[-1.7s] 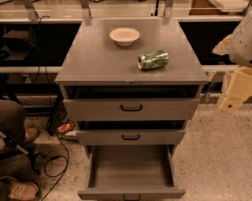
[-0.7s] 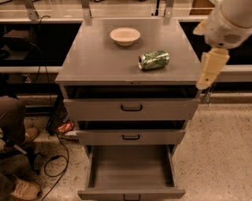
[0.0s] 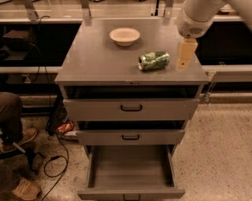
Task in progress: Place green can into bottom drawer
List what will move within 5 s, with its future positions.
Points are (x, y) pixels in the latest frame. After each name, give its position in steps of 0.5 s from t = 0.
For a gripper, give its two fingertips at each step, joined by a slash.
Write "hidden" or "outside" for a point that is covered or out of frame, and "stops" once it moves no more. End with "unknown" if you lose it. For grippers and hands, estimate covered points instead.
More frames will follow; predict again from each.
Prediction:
green can: (154, 61) (154, 61) (154, 61) (154, 61) (154, 61) (154, 61) (153, 61) (153, 62) (163, 60) (175, 60) (177, 80)
robot gripper: (180, 70)/(176, 24) (170, 70)/(166, 30) (164, 71)/(161, 34) (160, 73)/(158, 38) (156, 74)/(154, 41) (154, 72)/(153, 48) (152, 69)/(152, 55) (153, 70)/(152, 57) (162, 68)/(161, 52) (174, 69)/(174, 51) (175, 89)/(175, 70)

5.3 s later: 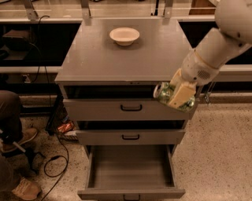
green can: (174, 97) (173, 103) (170, 122) (165, 142) (160, 154) (159, 157) (155, 167) (150, 172) stops
robot gripper: (172, 106)/(173, 87) (170, 112)/(172, 93) (166, 131)/(169, 113) (160, 150)/(165, 134) (155, 160)/(161, 146) (153, 163)/(159, 149) (149, 172)/(155, 161) (144, 176)/(150, 166) (143, 176)/(149, 167) stops

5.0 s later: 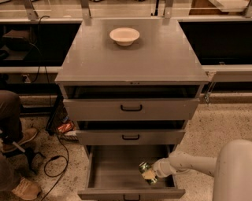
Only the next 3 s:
green can: (148, 173) (144, 176) (141, 177) stops
robot gripper: (143, 177)/(149, 168) (139, 179)/(145, 171) (136, 180)/(142, 173) (135, 180)/(140, 173) (134, 179)/(140, 172) (134, 179)/(142, 169) (134, 181)/(146, 163)

